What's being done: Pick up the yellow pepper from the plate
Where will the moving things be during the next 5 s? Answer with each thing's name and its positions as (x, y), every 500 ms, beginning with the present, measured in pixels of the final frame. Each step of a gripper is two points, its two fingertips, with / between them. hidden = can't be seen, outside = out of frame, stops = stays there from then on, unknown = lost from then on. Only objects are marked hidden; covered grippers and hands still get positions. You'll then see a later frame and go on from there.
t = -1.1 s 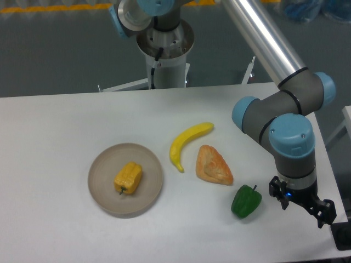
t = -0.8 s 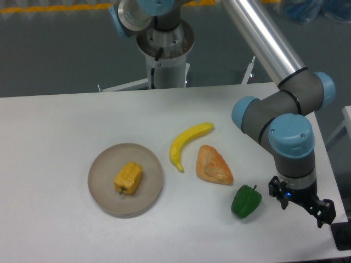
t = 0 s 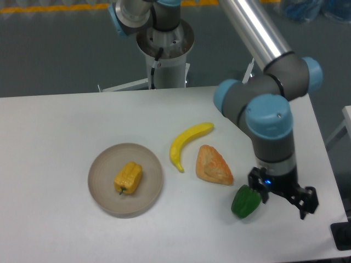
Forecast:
yellow bell pepper: (128, 178) (128, 178) (128, 178) (128, 178) (128, 178) (127, 178) (125, 179) (133, 178) (160, 172) (184, 167) (207, 163)
gripper: (307, 218)/(271, 203) (241, 174)/(205, 166) (169, 165)/(137, 157) (150, 171)/(122, 161) (145, 177)/(118, 166) (141, 179)/(116, 167) (135, 178)/(122, 173) (134, 179)/(123, 174) (158, 172)/(148, 167) (225, 159)/(214, 154) (243, 156)/(232, 151)

